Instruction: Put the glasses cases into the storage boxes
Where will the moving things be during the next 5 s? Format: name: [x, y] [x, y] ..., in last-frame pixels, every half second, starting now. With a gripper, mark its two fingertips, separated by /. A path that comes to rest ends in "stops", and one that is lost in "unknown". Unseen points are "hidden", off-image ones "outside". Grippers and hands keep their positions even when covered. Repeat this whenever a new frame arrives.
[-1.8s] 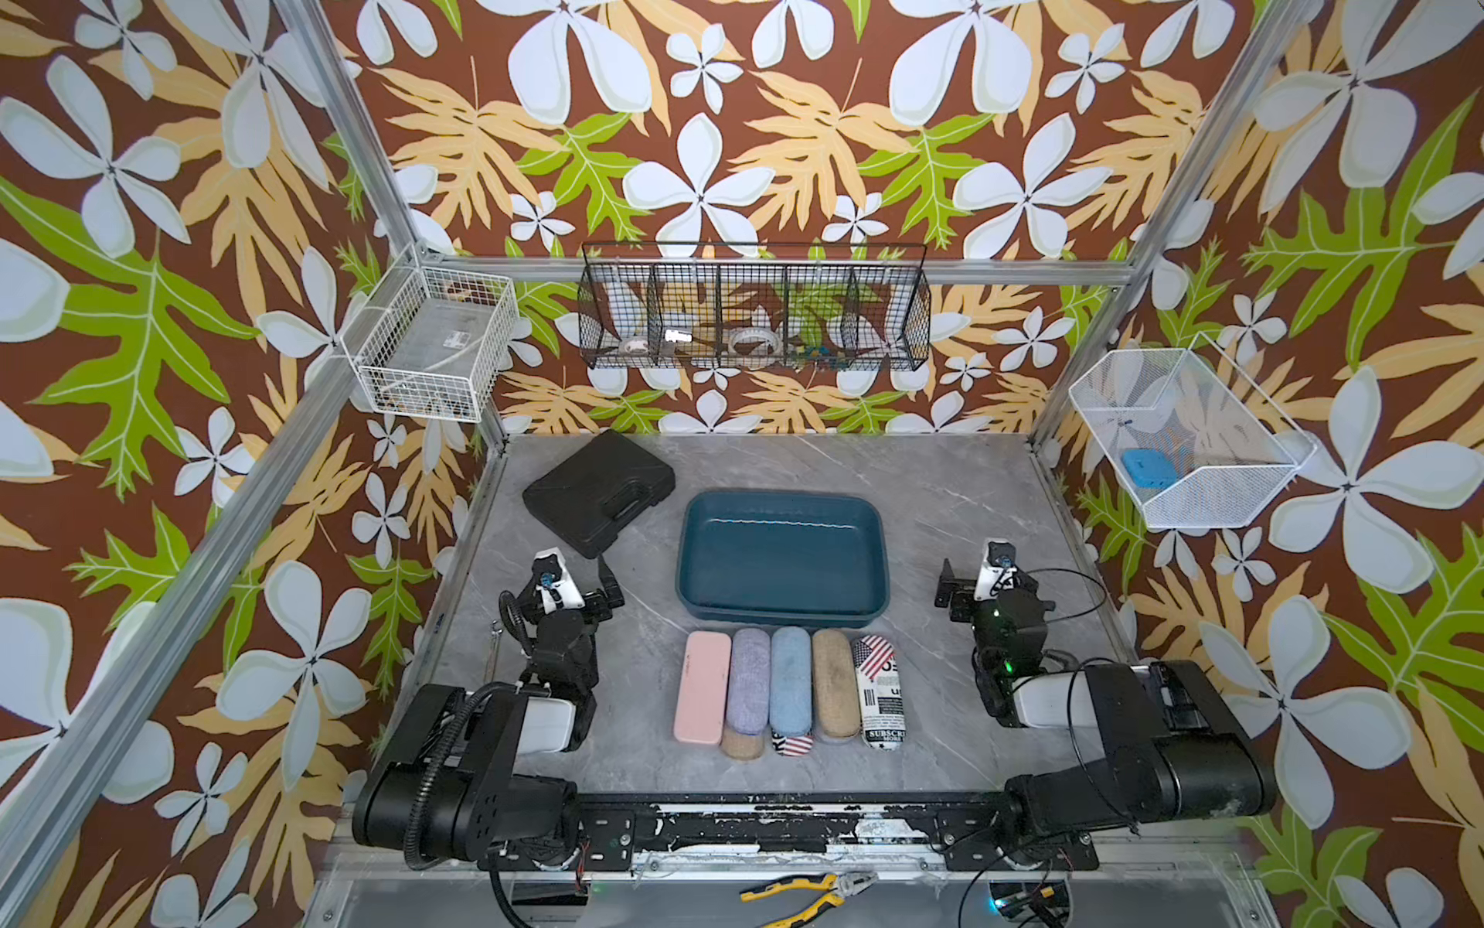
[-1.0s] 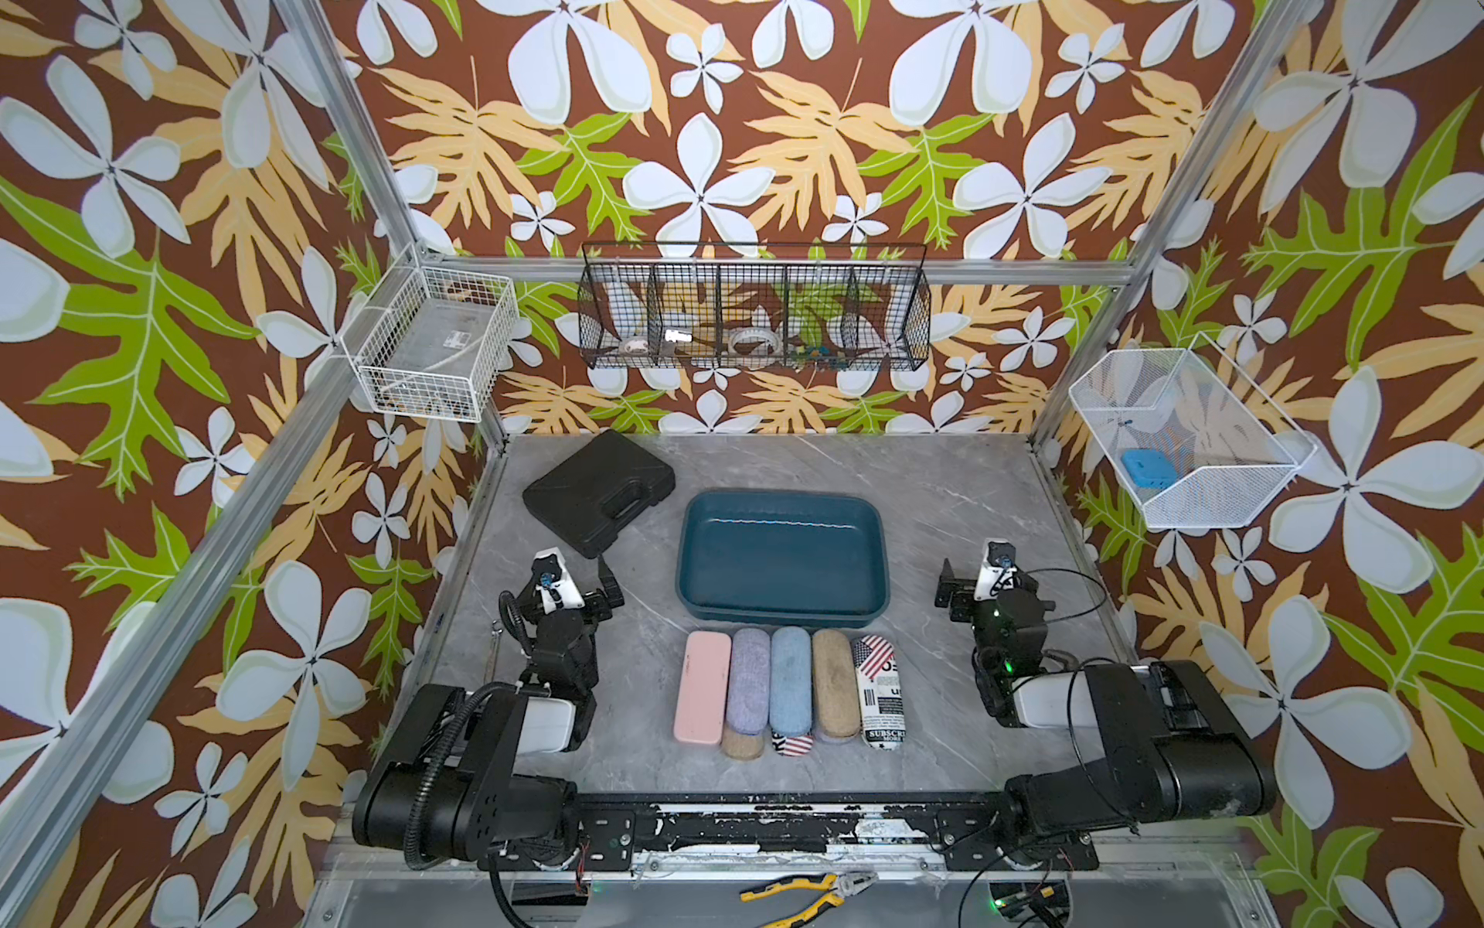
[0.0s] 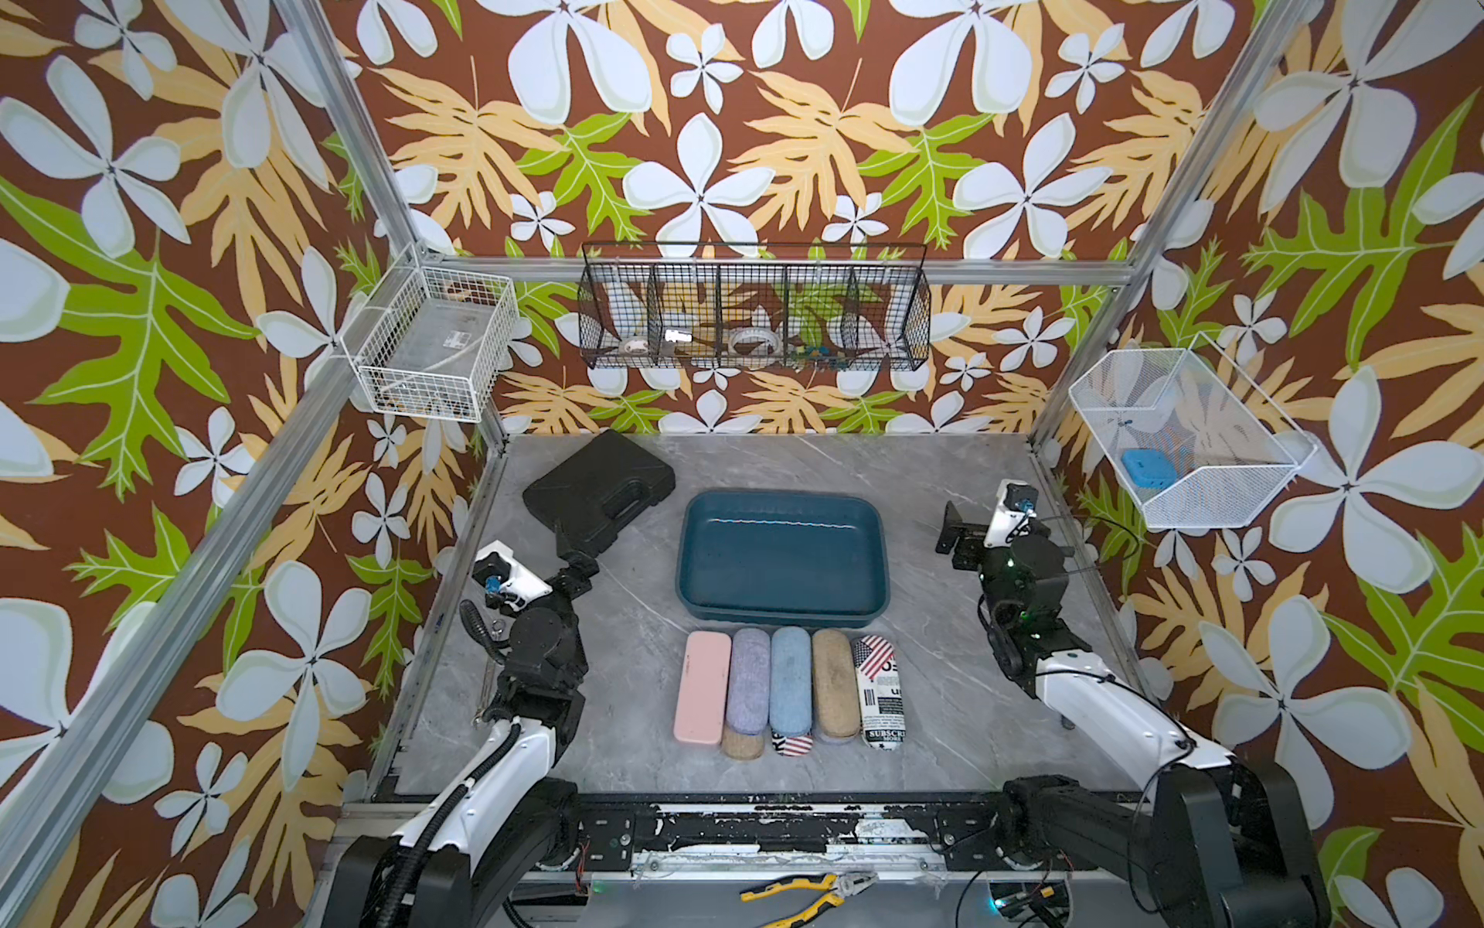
newspaper and flag print glasses case: [879, 689] [879, 689] [879, 689] [882, 689] [885, 689] [888, 689] [888, 687] [890, 685] [890, 684] [892, 684] [894, 662]
robot's left gripper: [507, 552]/[559, 523] [531, 557]/[574, 524] [541, 562]/[583, 529] [545, 566]/[586, 534] [546, 568]/[587, 537] stops
robot's right gripper: [950, 504]/[1012, 511] [882, 578]/[937, 581] [854, 647]/[906, 650] [851, 664]/[900, 668] [858, 669]/[902, 674] [863, 671]/[903, 676] [867, 666]/[903, 672] [869, 666]/[906, 671] [863, 670]/[904, 676] [863, 682]/[898, 686] [871, 665]/[903, 669]

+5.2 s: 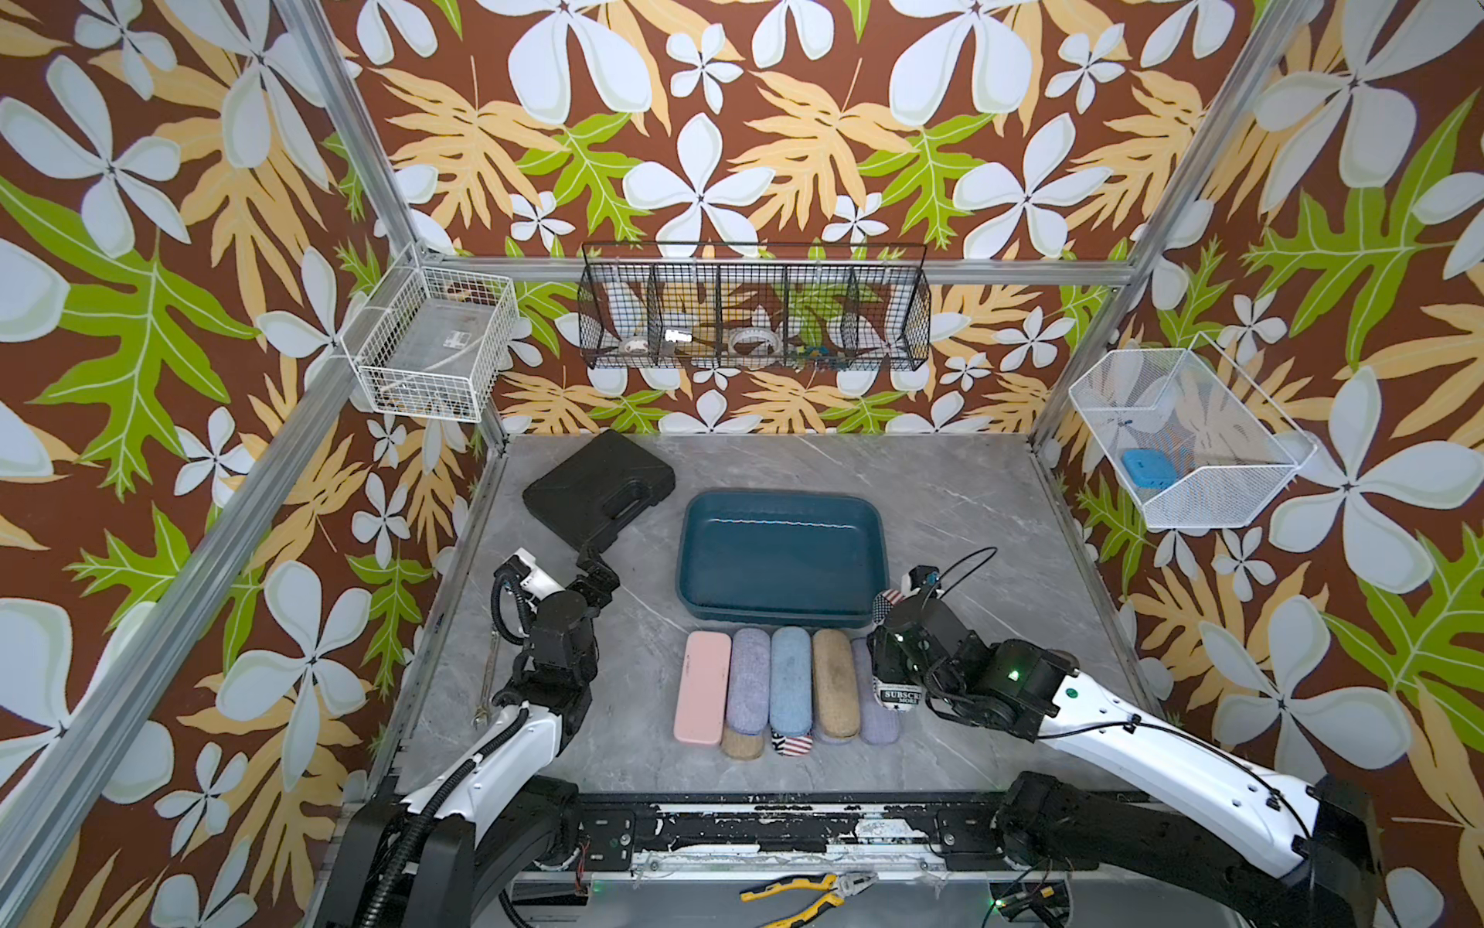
newspaper and flag print glasses case: [895, 647] [874, 585] [852, 564] stops
robot's left gripper: [547, 577]/[588, 545] [546, 576]/[588, 545] [545, 579]/[587, 547] [546, 583]/[588, 551] [546, 584]/[588, 553] [545, 585]/[588, 553] [546, 585]/[588, 553] [586, 580]/[628, 554] [636, 594]/[678, 579] [672, 617]/[715, 607] [686, 648]/[730, 644]
robot's right gripper: [870, 640]/[903, 643] [851, 580]/[884, 580] [815, 549]/[847, 545] [824, 549]/[855, 545] [832, 551]/[863, 547] [828, 549]/[866, 546] [832, 521]/[874, 519] [851, 514]/[896, 514] [890, 549]/[936, 552] [894, 557]/[940, 562] [895, 565]/[941, 570]

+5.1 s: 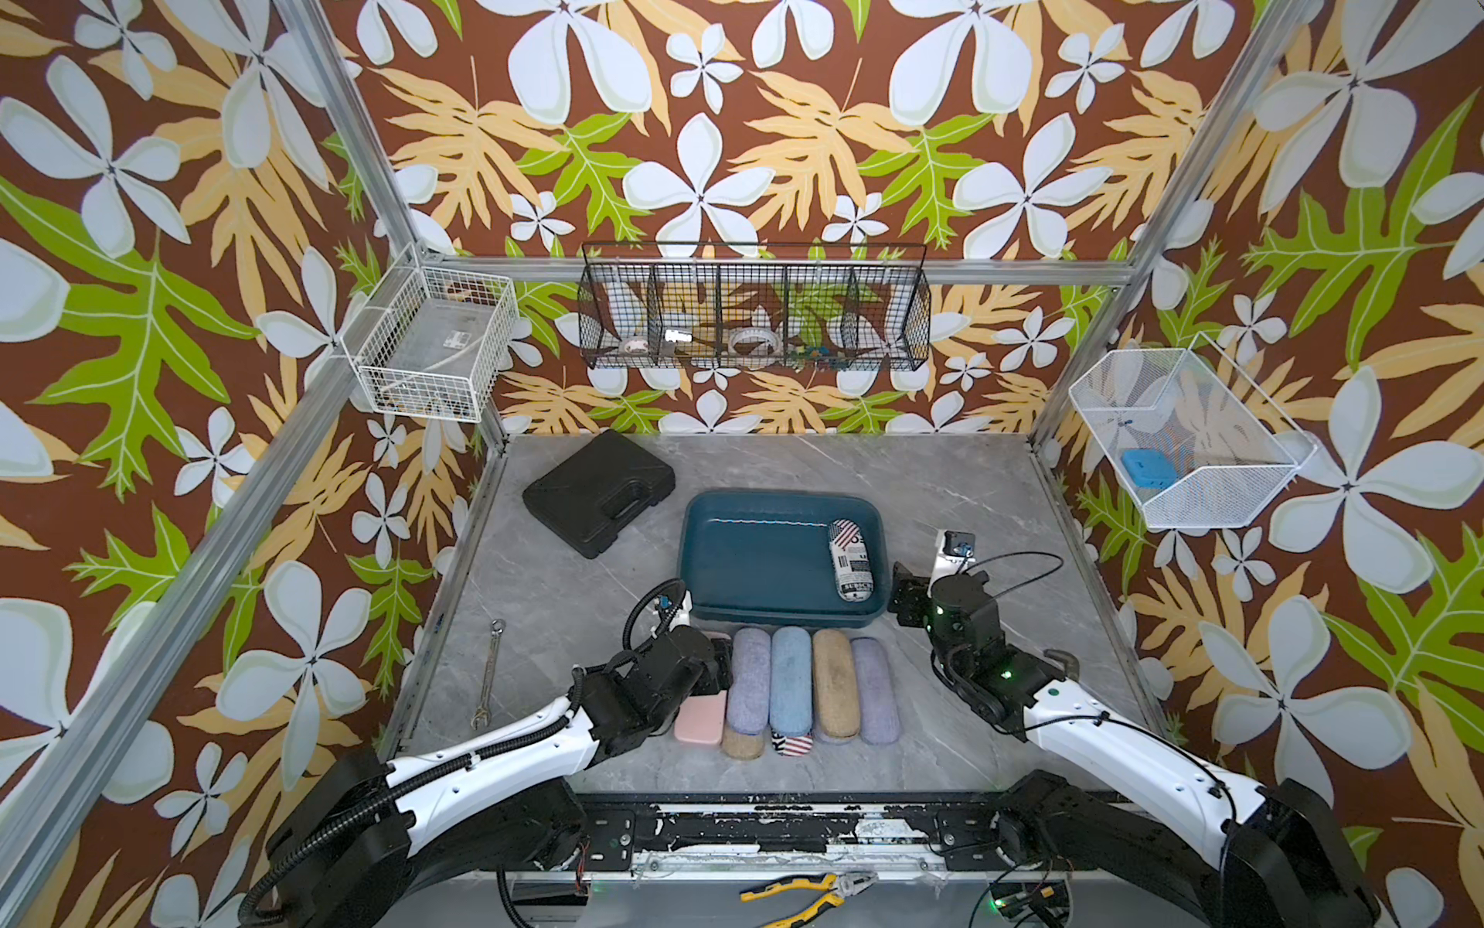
pink glasses case: [703, 687] [704, 689] [706, 691] [711, 692] [713, 687] [731, 647] [767, 576] [798, 539] [810, 543] [812, 553] [815, 554]
robot's left gripper: [687, 651]/[731, 647] [687, 660]/[734, 659] [681, 667]/[731, 666] [688, 676]/[737, 678] [688, 672]/[732, 672] [695, 639]/[741, 635] [734, 563]/[779, 558] [780, 519]/[821, 516] [794, 527]/[833, 525] stops

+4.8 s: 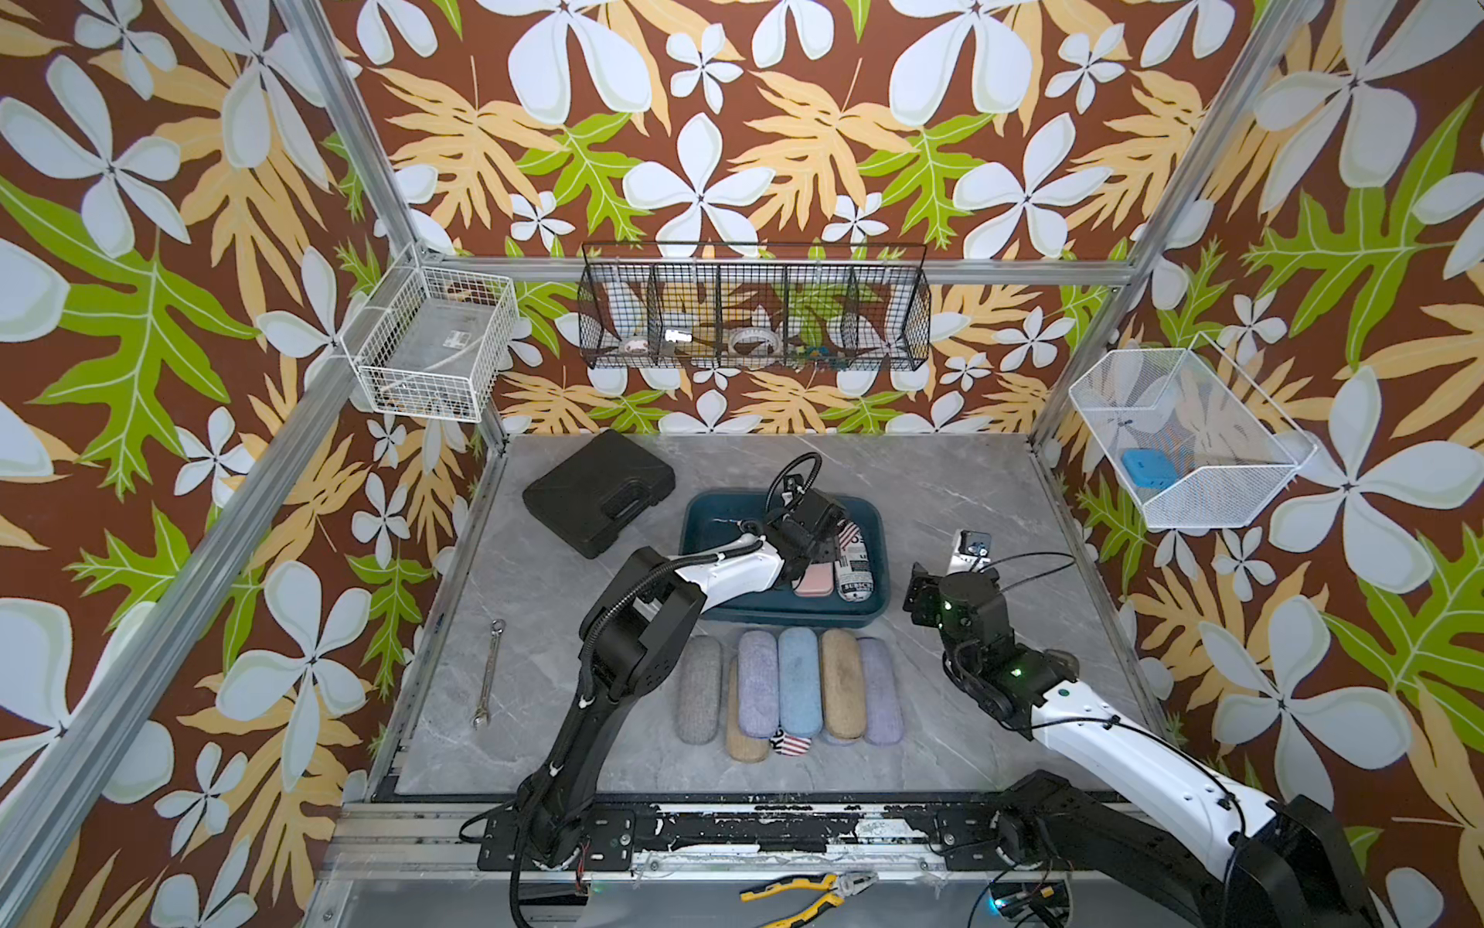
gray fabric glasses case: [700, 689] [700, 689] [700, 689] [700, 689] [700, 689] [700, 689] [700, 689] [701, 689] [703, 687] [705, 673] [720, 618]
robot's left gripper: [794, 539]/[831, 535] [795, 540]/[833, 536] [795, 530]/[840, 525] [766, 535]/[814, 529] [686, 616]/[733, 609] [672, 654]/[718, 646] [674, 662]/[720, 655] [677, 672]/[722, 667] [686, 677]/[723, 675] [681, 663]/[717, 659] [684, 617]/[722, 613]
robot's right gripper: [915, 567]/[962, 574] [916, 567]/[962, 574] [915, 567]/[962, 575] [913, 566]/[959, 574] [899, 555]/[944, 562] stops

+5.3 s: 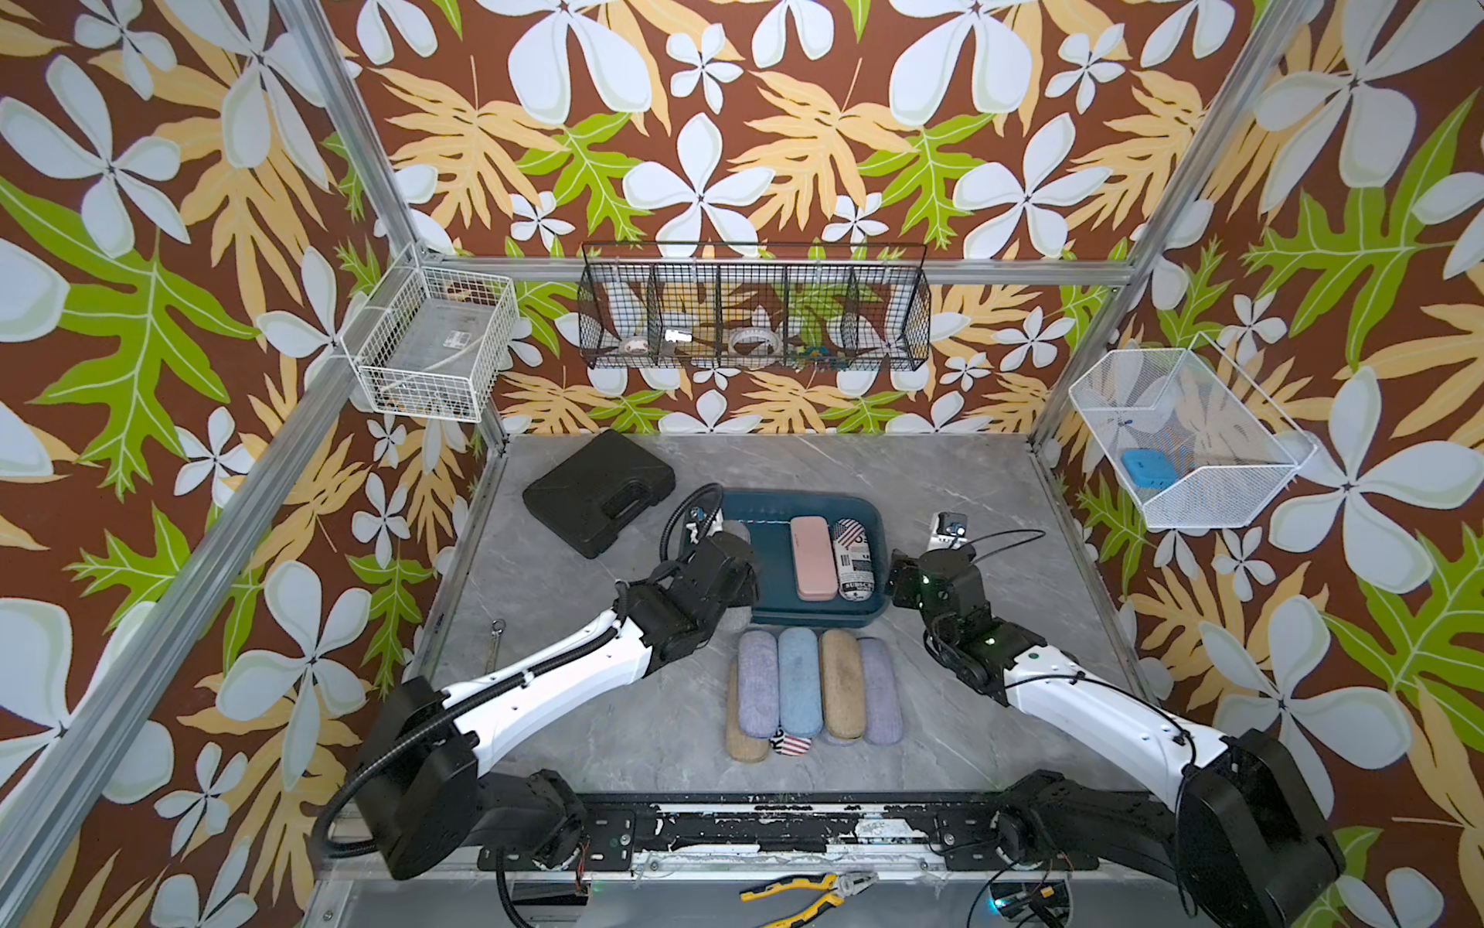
gray fabric glasses case: [730, 582] [772, 542] [779, 543] [775, 551] stops
robot's left gripper: [713, 562]/[751, 559] [765, 525]/[799, 523] [764, 527]/[798, 525] [759, 540]/[791, 539] [762, 543]/[795, 541] [763, 537]/[801, 535] [758, 527]/[800, 523] [741, 600]/[787, 598] [732, 639]/[778, 638] [736, 657]/[781, 659] [738, 662]/[779, 663]

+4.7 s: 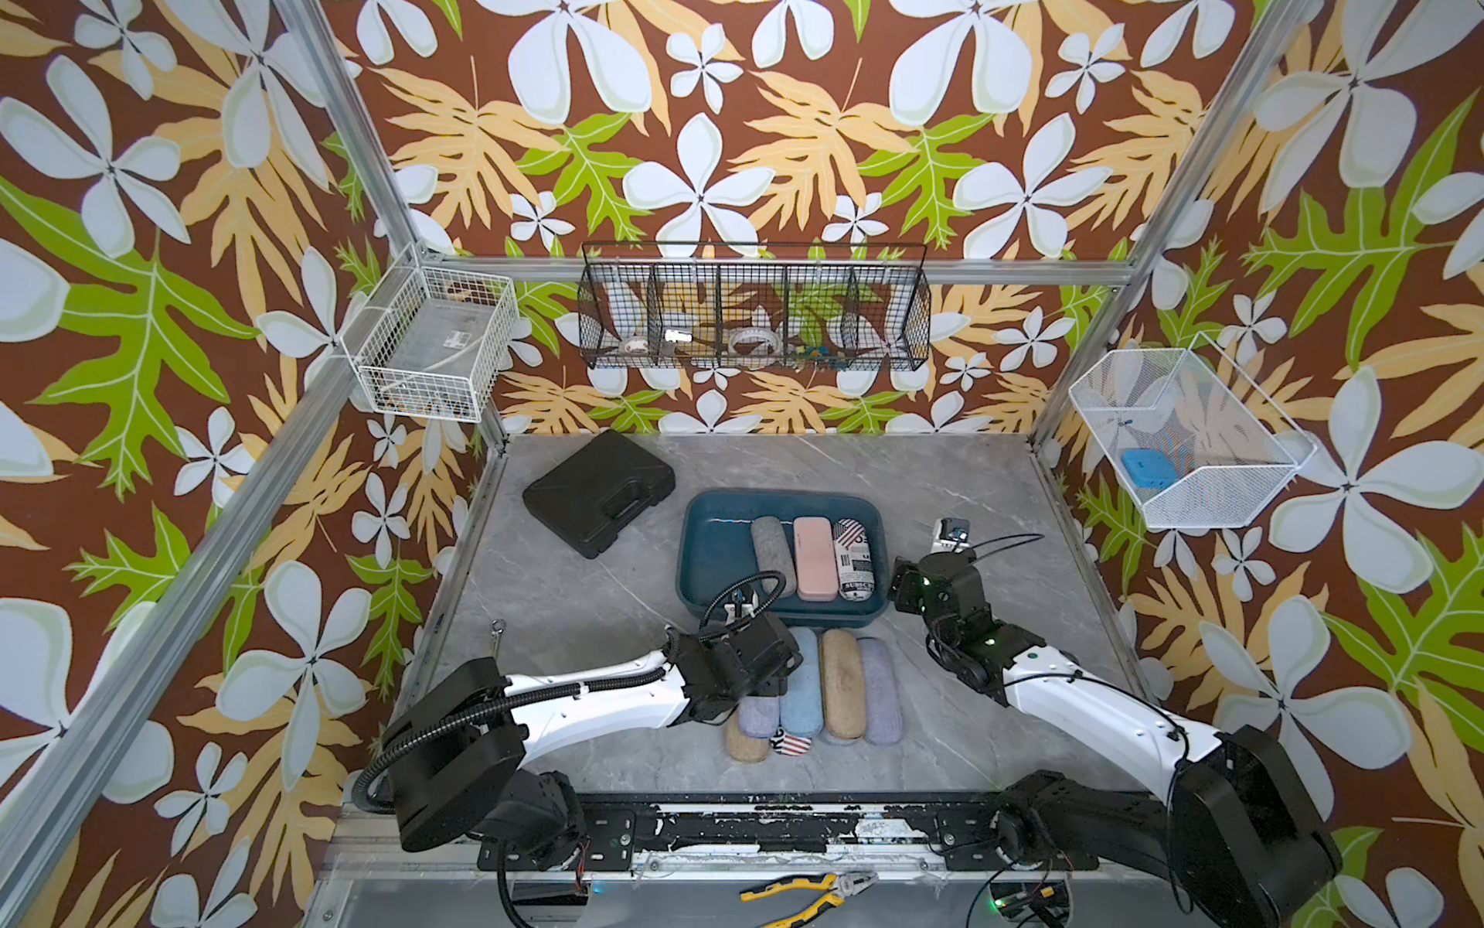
lavender fabric glasses case: [758, 682] [758, 682] [760, 686] [757, 689] [754, 682] [742, 636] [739, 571] [742, 548] stops
robot's left gripper: [737, 660]/[781, 662] [736, 663]/[779, 664] [732, 667]/[776, 669] [739, 668]/[777, 670] [738, 658]/[774, 660] [721, 613]/[757, 610] [704, 536]/[738, 530] [720, 528]/[752, 524] [723, 539]/[754, 535] [727, 545]/[759, 541] [732, 537]/[773, 532]

